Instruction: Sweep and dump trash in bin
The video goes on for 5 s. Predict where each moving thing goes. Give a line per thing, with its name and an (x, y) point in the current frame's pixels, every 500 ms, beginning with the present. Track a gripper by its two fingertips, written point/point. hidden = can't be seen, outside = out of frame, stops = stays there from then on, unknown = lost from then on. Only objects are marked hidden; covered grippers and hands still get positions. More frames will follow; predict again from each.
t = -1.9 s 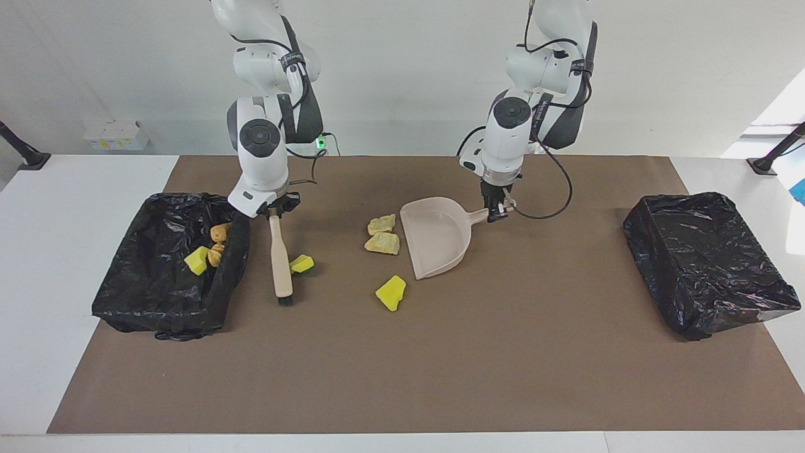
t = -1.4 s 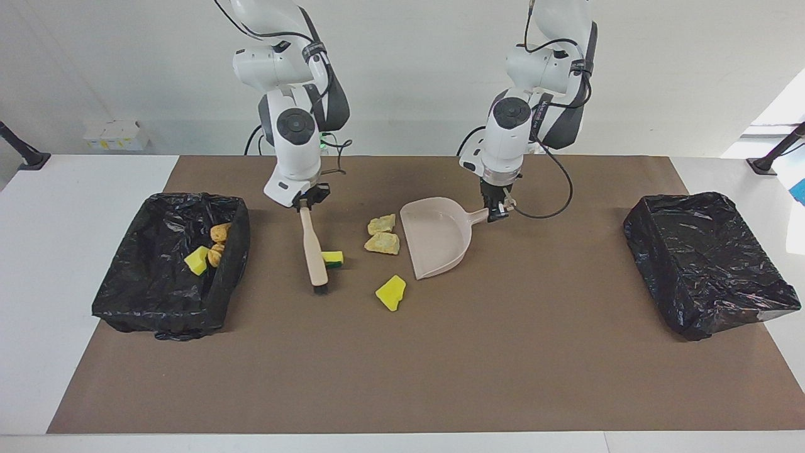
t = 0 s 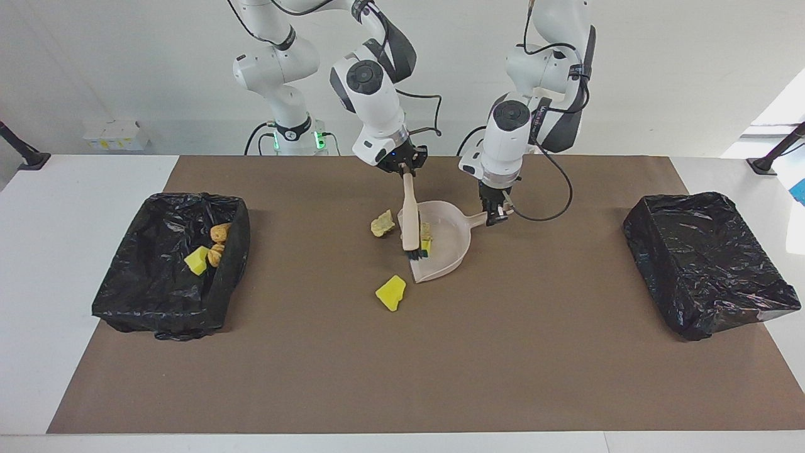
beige hand brush: (410, 215) (377, 214) (333, 220) (359, 232) (398, 227) (412, 221) (407, 220) (399, 221) (377, 218) (392, 217) (408, 221)
beige dustpan: (438, 238) (439, 243) (444, 246) (441, 242) (437, 237) (436, 235) (440, 238) (449, 244) (452, 248) (447, 244) (446, 243)
yellow and green sponge piece: (424, 247) (413, 263) (416, 266) (415, 263) (423, 256) (441, 251) (447, 253) (458, 258) (463, 262) (459, 257) (459, 255)
larger bread piece: (423, 232) (418, 236) (421, 241) (420, 236) (426, 227) (436, 223) (438, 225) (445, 230) (447, 234) (448, 231) (453, 229)
smaller bread piece: (382, 224) (382, 224) (382, 224) (384, 224) (400, 216) (404, 211) (406, 215) (411, 226) (406, 234) (419, 232) (437, 232)
robot's right gripper: (404, 177)/(413, 175) (373, 173)/(383, 172) (330, 180)/(338, 180) (353, 194)/(361, 193) (392, 191)/(401, 190) (408, 183)/(416, 181) (392, 180)/(401, 179) (390, 185)/(399, 183) (366, 179)/(374, 178) (385, 181)/(393, 180) (403, 179)/(411, 177)

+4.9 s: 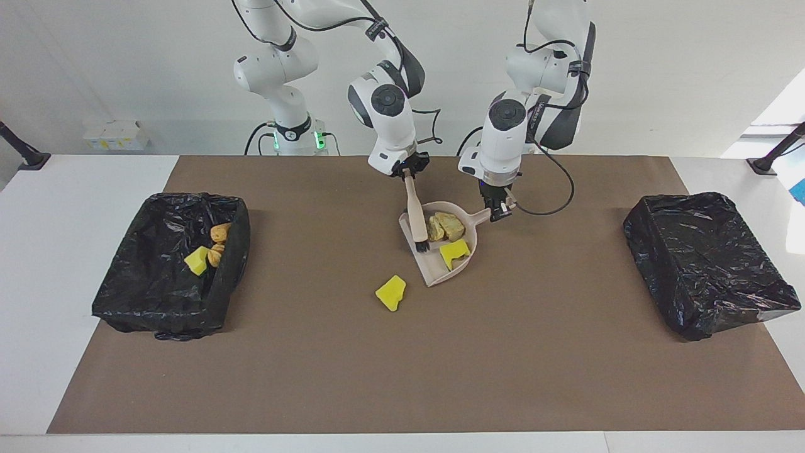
beige hand brush: (416, 213) (390, 240) (360, 282) (374, 291) (401, 267) (413, 244) (409, 228) (408, 221) (433, 190) (442, 162) (430, 170)
beige dustpan: (441, 239) (455, 252) (466, 266) (460, 267) (453, 266) (448, 264) (468, 265) (493, 268) (556, 266) (629, 250) (703, 206)
yellow and green sponge piece: (454, 252) (470, 264) (481, 278) (475, 279) (466, 280) (459, 284) (477, 287) (503, 292) (571, 290) (644, 273) (716, 228)
yellow sponge wedge: (391, 292) (391, 292) (391, 292) (397, 290) (423, 264) (433, 248) (449, 249) (470, 252) (529, 247) (601, 231) (673, 186)
larger bread piece: (449, 225) (461, 237) (470, 250) (465, 250) (460, 252) (464, 257) (483, 260) (507, 263) (571, 259) (643, 245) (716, 204)
smaller bread piece: (434, 228) (443, 241) (451, 255) (446, 255) (444, 254) (450, 249) (469, 249) (493, 252) (553, 247) (625, 233) (698, 193)
robot's left gripper: (488, 212)/(493, 221) (499, 217)/(505, 226) (511, 231)/(518, 239) (507, 234)/(514, 242) (498, 233)/(505, 242) (498, 238)/(503, 247) (512, 242)/(516, 252) (546, 245)/(552, 255) (612, 238)/(620, 248) (688, 226)/(697, 237) (763, 189)/(772, 199)
robot's right gripper: (404, 179)/(412, 177) (386, 193)/(395, 191) (344, 239)/(353, 237) (346, 259)/(355, 257) (379, 219)/(387, 216) (384, 202)/(393, 199) (383, 186)/(391, 183) (386, 178)/(395, 176) (427, 149)/(435, 149) (435, 125)/(443, 125) (425, 135)/(433, 135)

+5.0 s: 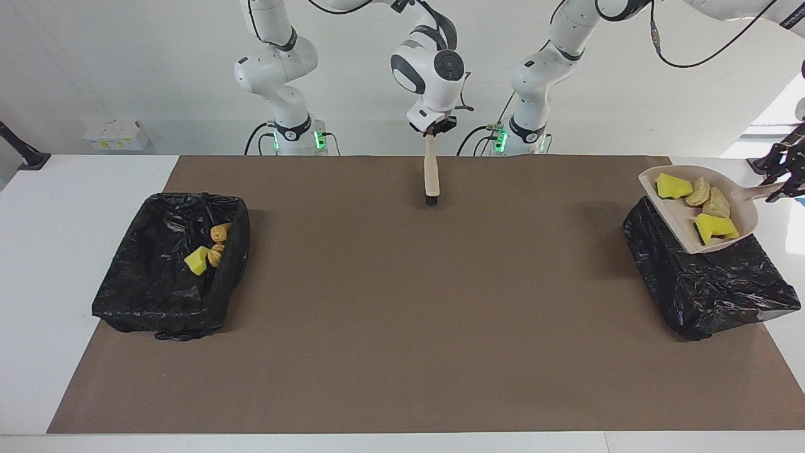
beige dustpan: (703, 206) (728, 214) (752, 222) (776, 230) (787, 199) (719, 219) (674, 253) (629, 285) (553, 300) (466, 308) (431, 312)
yellow and green sponge piece: (716, 228) (733, 239) (750, 250) (720, 279) (732, 277) stops
yellow sponge wedge: (673, 186) (692, 195) (712, 203) (677, 224) stops
larger bread piece: (716, 204) (737, 212) (758, 221) (705, 249) (702, 249) hidden hidden (702, 249) stops
smaller bread piece: (698, 193) (719, 200) (741, 208) (692, 237) (691, 237) hidden hidden (691, 237) stops
robot's left gripper: (763, 189)/(771, 199) (794, 200)/(800, 211) outside outside outside (798, 174)/outside (716, 198)/(730, 206) (642, 223)/(657, 227) (543, 238)/(556, 239) (459, 248)/(471, 249) (421, 258)/(433, 258)
robot's right gripper: (426, 135)/(433, 135) (423, 138)/(431, 138) (421, 141)/(429, 141) (421, 143)/(429, 142) (412, 153)/(438, 154) (353, 134)/(388, 136) (273, 124)/(312, 130) (262, 135)/(303, 142) (232, 148)/(274, 154) (219, 154)/(261, 161) (203, 159)/(246, 168)

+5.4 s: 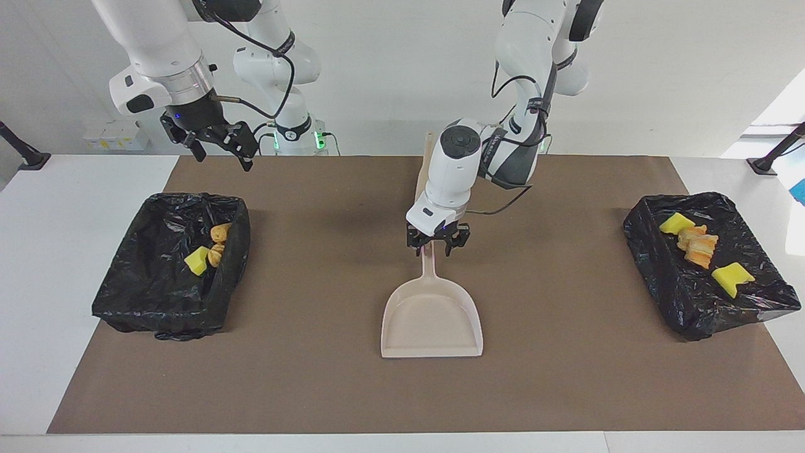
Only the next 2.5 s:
robot's left gripper: (420, 255)/(444, 255) (453, 252)/(489, 249) (528, 258)/(567, 254) (603, 251)/(646, 250) (631, 211)/(674, 212) (623, 174)/(667, 177)

